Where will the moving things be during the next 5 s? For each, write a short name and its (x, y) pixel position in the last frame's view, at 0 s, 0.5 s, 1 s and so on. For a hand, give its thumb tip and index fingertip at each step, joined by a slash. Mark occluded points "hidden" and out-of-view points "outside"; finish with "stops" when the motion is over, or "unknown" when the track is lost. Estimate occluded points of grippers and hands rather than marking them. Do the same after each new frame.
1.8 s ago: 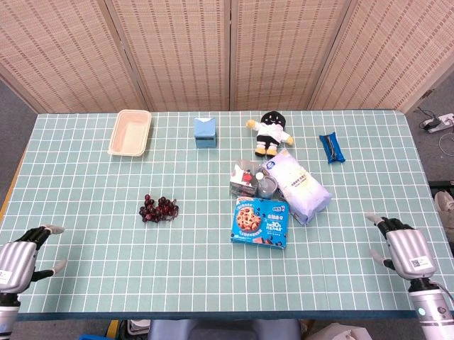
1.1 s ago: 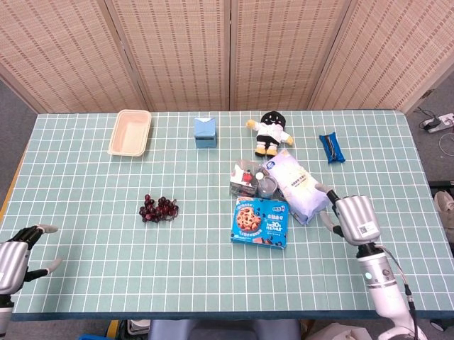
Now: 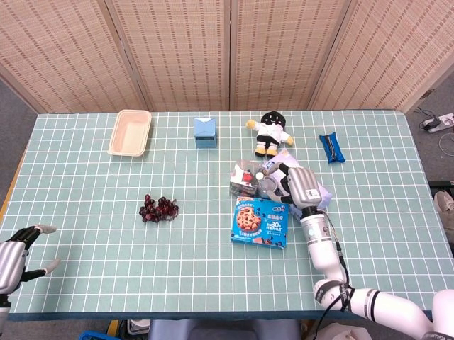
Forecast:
clear test tube with white cap: (264, 183) (264, 183) (266, 187) (270, 189) (273, 187) (272, 187) (266, 198) (258, 209) (254, 212) (257, 211) (258, 211)
right robot hand: (267, 192)/(267, 173) (260, 190)/(262, 174) (260, 187)/(264, 176) (262, 184)/(268, 180) (264, 181)/(271, 181) (262, 182)/(270, 181) (255, 194)/(262, 193) (246, 205)/(254, 204) (241, 208)/(250, 208) (244, 207)/(253, 207) (246, 207)/(255, 207)

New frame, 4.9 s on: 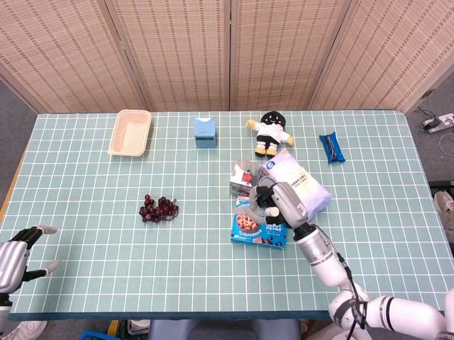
clear test tube with white cap: (258, 211) (262, 210) (262, 212) (260, 212) (265, 210) (273, 191) (288, 176) (283, 181) (280, 184) (277, 185) (274, 186)
right robot hand: (245, 208)/(253, 208) (251, 205)/(260, 205) (249, 204)/(258, 207) (250, 208)/(258, 208) (251, 205)/(260, 205) (262, 183)/(270, 185) (279, 169)/(287, 170) (273, 172)/(281, 174) (272, 177)/(279, 178) (269, 182)/(275, 177) (271, 187)/(274, 160)

